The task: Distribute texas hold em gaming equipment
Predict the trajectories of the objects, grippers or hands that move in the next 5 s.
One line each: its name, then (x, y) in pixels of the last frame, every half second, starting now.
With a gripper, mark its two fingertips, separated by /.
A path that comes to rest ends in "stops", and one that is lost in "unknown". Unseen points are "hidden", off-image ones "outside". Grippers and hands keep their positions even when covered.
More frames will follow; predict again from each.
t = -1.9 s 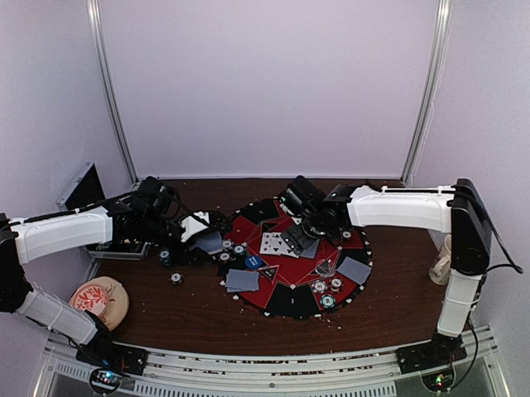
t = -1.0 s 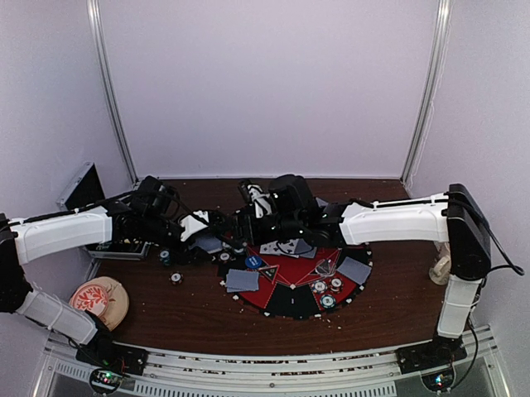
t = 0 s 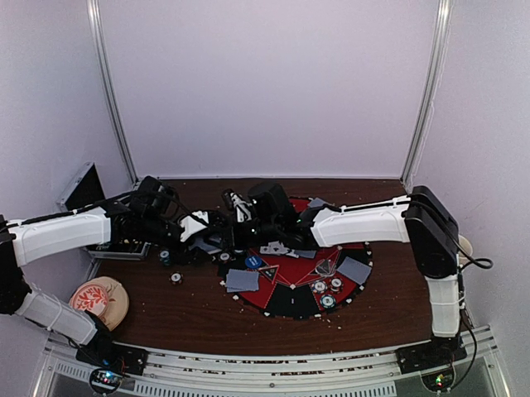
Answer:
blue-backed playing card: (208, 241) (212, 242) (214, 243) (214, 243) (225, 242) (282, 240) (302, 246) (307, 250) (309, 251) stops
right gripper: (205, 239)/(213, 246) (216, 237)/(221, 243) (219, 237)/(223, 242) (219, 239)/(223, 243) (230, 236)/(234, 240) (284, 234)/(289, 238) (301, 239)/(307, 243) (306, 241)/(312, 246) (307, 241)/(315, 246) (303, 241)/(317, 247) (287, 264)/(304, 273)

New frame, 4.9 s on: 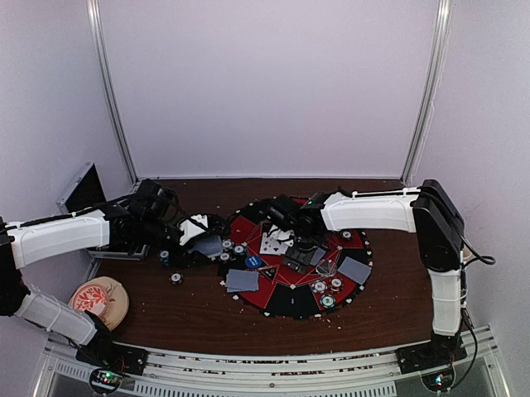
right gripper: (287, 264)/(304, 272) (288, 267)/(305, 275) (293, 266)/(309, 273) (297, 265)/(312, 272) (297, 261)/(314, 267) (296, 256)/(316, 258) (295, 252)/(318, 250) (295, 254)/(318, 251) (297, 256)/(317, 253) (302, 258)/(312, 257) (304, 258)/(312, 258)

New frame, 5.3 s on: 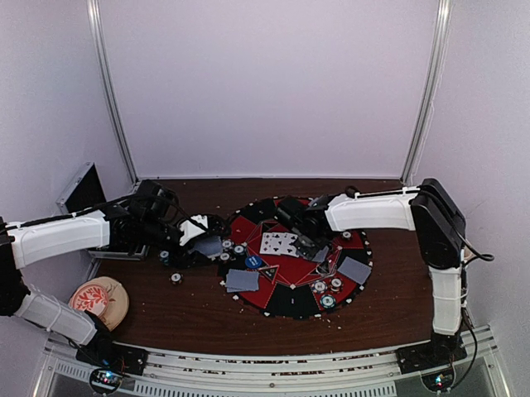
deck of blue-backed cards: (206, 246) (206, 246) (206, 246) (206, 246) (206, 246) (207, 242) (219, 222) (244, 195) (249, 206) stops
blue-backed playing card: (317, 250) (320, 247) (322, 246) (324, 245) stops
left gripper: (212, 237)/(208, 259) (212, 237)/(208, 259) (212, 237)/(208, 259) (212, 237)/(208, 259) (212, 237)/(208, 259) (214, 233)/(208, 255) (225, 214)/(219, 233) (250, 187)/(244, 204) (255, 199)/(249, 214) (257, 200)/(249, 217) (249, 201)/(242, 221)
right gripper: (304, 255)/(313, 257) (288, 264)/(302, 272) (299, 265)/(311, 269) (310, 266)/(321, 266) (314, 249)/(326, 249) (321, 237)/(332, 240) (339, 252)/(345, 260) (352, 254)/(356, 266) (354, 252)/(356, 264) (356, 250)/(357, 262) (357, 245)/(358, 260)

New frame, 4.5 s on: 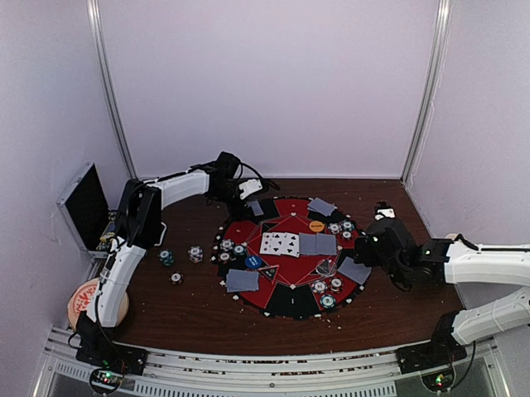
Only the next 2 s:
left gripper: (257, 200)/(249, 218) (248, 201)/(242, 221) (185, 202)/(194, 209) (152, 234)/(154, 248) (145, 233)/(144, 253)
right gripper: (356, 250)/(357, 262) (357, 245)/(358, 259) (359, 234)/(361, 249) (363, 248)/(363, 262) (375, 240)/(372, 259)

